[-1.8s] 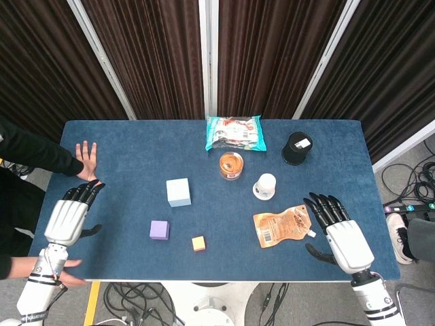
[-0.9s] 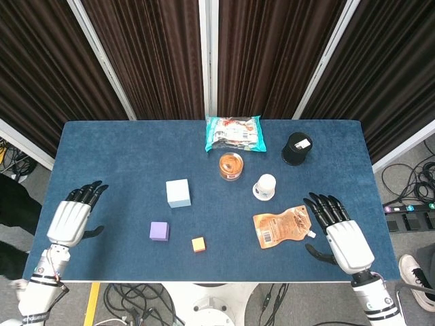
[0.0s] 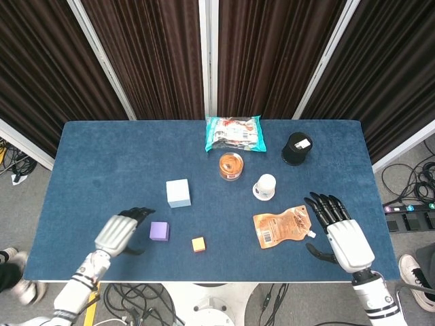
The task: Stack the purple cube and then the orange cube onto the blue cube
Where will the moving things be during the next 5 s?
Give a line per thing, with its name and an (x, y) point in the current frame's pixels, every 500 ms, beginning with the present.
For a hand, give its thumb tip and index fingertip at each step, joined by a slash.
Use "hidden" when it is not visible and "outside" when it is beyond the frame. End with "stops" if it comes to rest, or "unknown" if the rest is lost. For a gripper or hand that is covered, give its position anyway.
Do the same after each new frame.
purple cube: (160, 230) (160, 230) (160, 230) (154, 223) (149, 207) (159, 194) (172, 187) (176, 186) (178, 187) stops
left robot hand: (143, 251)/(155, 211) (152, 249)/(164, 213) (154, 244)/(162, 217) (150, 234)/(155, 211) (146, 216)/(148, 195) (157, 203)/(158, 182) (171, 197)/(171, 176) (175, 195)/(175, 175) (177, 196)/(178, 173) (168, 200)/(171, 170) (146, 213)/(149, 178)

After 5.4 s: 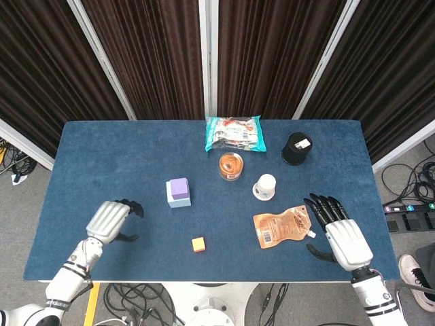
orange cube: (198, 244) (198, 244) (198, 244) (198, 244) (198, 244) (198, 244) (198, 244) (198, 244) (198, 245) (196, 243) (169, 225)
left robot hand: (138, 236)/(143, 217) (162, 256)/(173, 237) (177, 255)/(189, 235) (189, 253)/(200, 232) (190, 254)/(205, 234) (191, 251)/(208, 239) (194, 251)/(214, 242) (194, 250)/(215, 244) (194, 250)/(214, 245) (192, 249)/(211, 243) (165, 232)/(183, 222)
right robot hand: (307, 244)/(304, 199) (307, 243)/(304, 198) (311, 239)/(310, 194) (316, 236)/(318, 189) (318, 235)/(322, 187) stops

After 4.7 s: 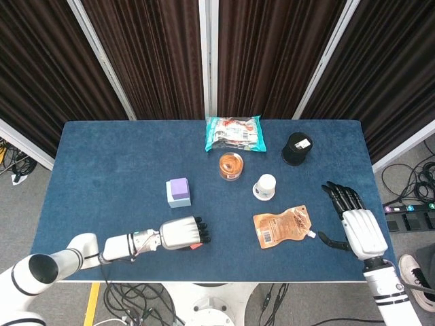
orange cube: (194, 241) (152, 214) (143, 185) (148, 175) (165, 179) (174, 182) (178, 182) stops
left robot hand: (190, 247)/(209, 241) (149, 221)/(165, 210) (143, 193)/(152, 179) (151, 182)/(155, 166) (168, 186)/(172, 170) (177, 189)/(181, 173) (182, 190)/(185, 174) (182, 190)/(185, 175) (180, 195)/(187, 169) (169, 199)/(178, 161) (131, 186)/(140, 148)
right robot hand: (318, 232)/(322, 185) (316, 233)/(320, 186) (315, 234)/(318, 188) (314, 235)/(316, 189) stops

